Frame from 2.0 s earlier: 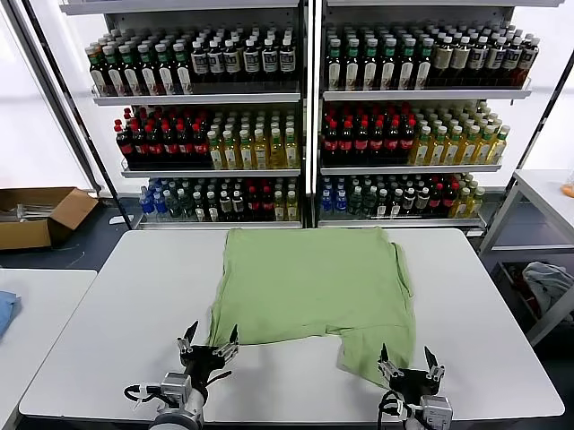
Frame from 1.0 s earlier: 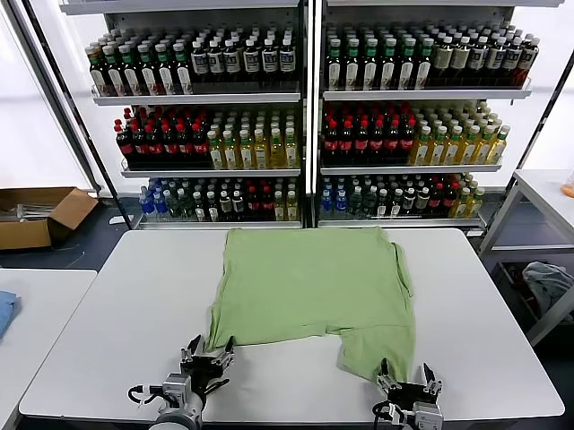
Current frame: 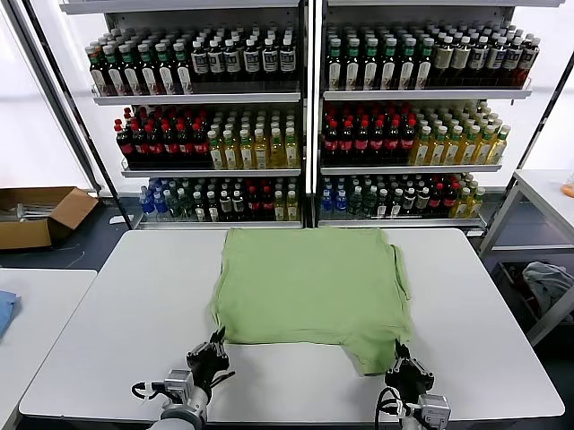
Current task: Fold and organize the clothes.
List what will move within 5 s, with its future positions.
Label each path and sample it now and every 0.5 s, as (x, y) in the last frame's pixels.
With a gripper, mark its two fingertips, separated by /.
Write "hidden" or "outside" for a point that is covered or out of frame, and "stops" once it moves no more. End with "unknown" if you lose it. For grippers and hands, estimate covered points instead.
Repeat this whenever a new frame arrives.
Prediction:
green polo shirt: (315, 288) (313, 276) (312, 265) (311, 263) (311, 263) (311, 263) (311, 263) (312, 264) (313, 266) (314, 270) (311, 284)
robot's left gripper: (223, 319)/(225, 319) (227, 282)/(228, 282) (231, 268)/(232, 268) (231, 268)/(234, 268) (216, 273)/(237, 272) (207, 282)/(239, 282) (201, 282)/(232, 282) (205, 291)/(229, 291) (218, 296)/(224, 297) (222, 300)/(224, 300) (209, 316)/(211, 316)
robot's right gripper: (398, 325)/(395, 325) (401, 278)/(399, 278) (393, 256)/(390, 256) (385, 249)/(378, 249) (394, 250)/(368, 247) (415, 269)/(383, 264) (424, 285)/(391, 281) (417, 298)/(394, 295) (403, 304)/(400, 304) (402, 306)/(399, 306) (407, 326)/(403, 325)

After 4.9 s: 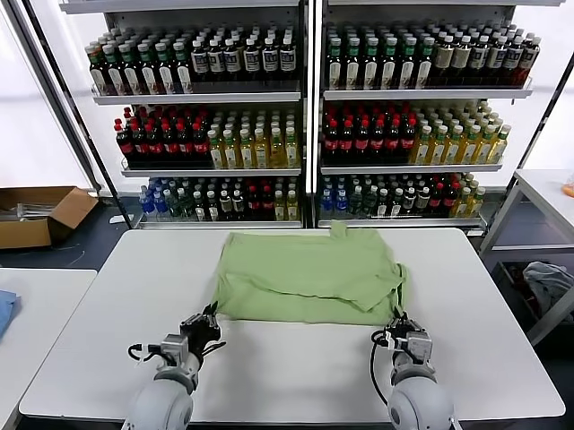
green polo shirt: (310, 277) (312, 312) (311, 318) (310, 324) stops
robot's left gripper: (212, 308)/(214, 308) (196, 361)/(198, 361) (191, 370)/(210, 372) (189, 303)/(227, 307) (208, 264)/(240, 270) (204, 260)/(234, 265) (204, 266)/(233, 271) (207, 273)/(233, 277) (222, 282)/(231, 283) (225, 278)/(226, 278) (222, 265)/(224, 265)
robot's right gripper: (403, 318)/(400, 317) (417, 359)/(411, 358) (439, 351)/(407, 348) (425, 271)/(388, 275) (398, 236)/(366, 240) (381, 233)/(352, 236) (374, 241)/(346, 243) (374, 249)/(347, 251) (367, 255)/(353, 256) (362, 252)/(360, 252) (362, 236)/(360, 236)

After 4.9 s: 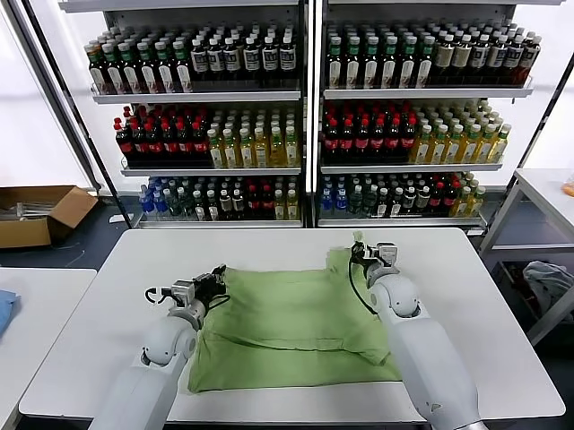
green polo shirt: (309, 325) (308, 330) (307, 335) (308, 344) (309, 346) (309, 346) (309, 346) (309, 346) (309, 346) (268, 341) (227, 336)
robot's left gripper: (223, 265)/(225, 265) (217, 271)/(219, 271) (216, 291)/(218, 292) (216, 314)/(218, 314) (215, 319)/(217, 320) (210, 311)/(223, 313) (191, 315)/(225, 318) (188, 332)/(221, 330) (201, 336)/(213, 335) (165, 320)/(168, 319) (59, 283)/(62, 283)
robot's right gripper: (361, 238)/(359, 238) (369, 249)/(367, 249) (388, 278)/(386, 278) (396, 307)/(394, 307) (397, 323)/(394, 323) (405, 328)/(393, 327) (419, 309)/(383, 306) (420, 303)/(379, 300) (421, 297)/(380, 294) (417, 293)/(377, 291) (415, 292)/(374, 289)

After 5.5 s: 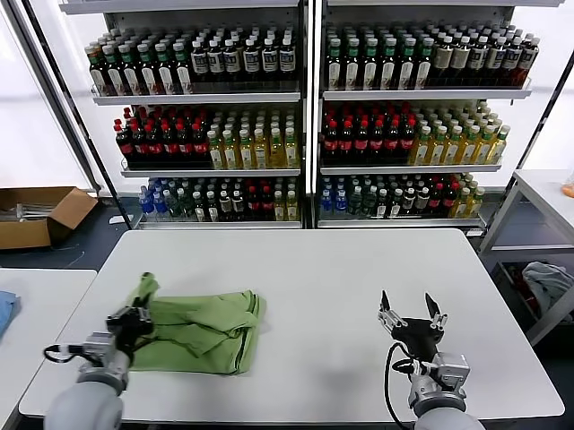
green polo shirt: (187, 331) (197, 333) (208, 334) (217, 335) (218, 335) (218, 335) (218, 335) (218, 335) (226, 336) (152, 321) (110, 311)
robot's left gripper: (156, 294)/(158, 294) (223, 300)/(225, 300) (249, 311)/(255, 312) (263, 320)/(289, 327) (214, 285)/(248, 288) (157, 299)/(191, 298) (166, 309)/(198, 309) (169, 320)/(197, 321) (185, 321)/(195, 322) (129, 303)/(131, 303) (56, 270)/(59, 271)
robot's right gripper: (428, 298)/(387, 294) (434, 310)/(393, 305) (429, 314)/(388, 309) (419, 313)/(379, 309) (410, 311)/(371, 308) (407, 307)/(367, 305) (406, 311)/(366, 309) (406, 312)/(366, 310) (406, 308)/(366, 306) stops

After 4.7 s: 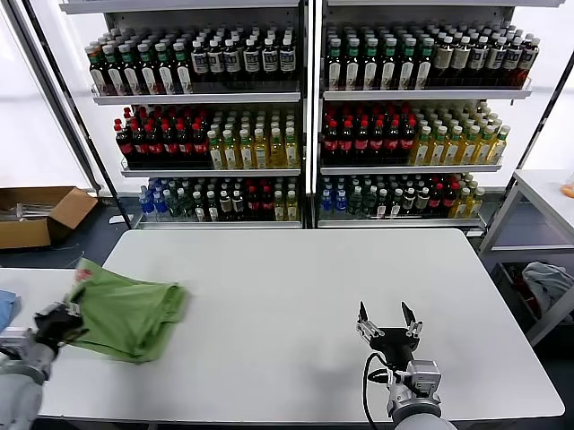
green polo shirt: (122, 314) (101, 308) (195, 316) (237, 317) (256, 319) (256, 318) (256, 318) (267, 319) (306, 319) (335, 318) (336, 319)
robot's left gripper: (74, 286)/(77, 286) (96, 278)/(99, 278) (230, 298)/(233, 299) (284, 294)/(292, 295) (283, 283)/(312, 286) (215, 284)/(252, 286) (192, 289)/(230, 288) (186, 293)/(223, 292) (192, 293)/(230, 291) (200, 298)/(238, 296) (201, 303)/(239, 301)
robot's right gripper: (402, 304)/(362, 303) (411, 308)/(370, 305) (417, 319)/(377, 315) (411, 325)/(371, 321) (385, 321)/(349, 315) (328, 316)/(297, 309) (310, 320)/(293, 317) (307, 321)/(305, 320) (361, 313)/(359, 313) (390, 310)/(375, 311) (384, 325)/(347, 327)

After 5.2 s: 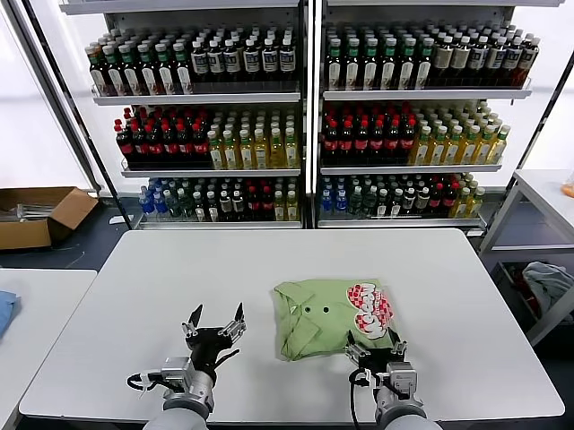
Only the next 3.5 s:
robot's left gripper: (203, 306)/(241, 304) (207, 310)/(245, 309) (206, 309)/(244, 308) (196, 304)/(235, 301) (185, 294)/(224, 289) (178, 289)/(218, 286) (175, 285)/(215, 281) (174, 282)/(214, 279)
robot's right gripper: (388, 330)/(350, 331) (393, 345)/(355, 344) (394, 351)/(357, 348) (409, 310)/(370, 306) (449, 294)/(408, 293) (446, 296)/(404, 295) (444, 300)/(402, 300) (443, 300)/(401, 300)

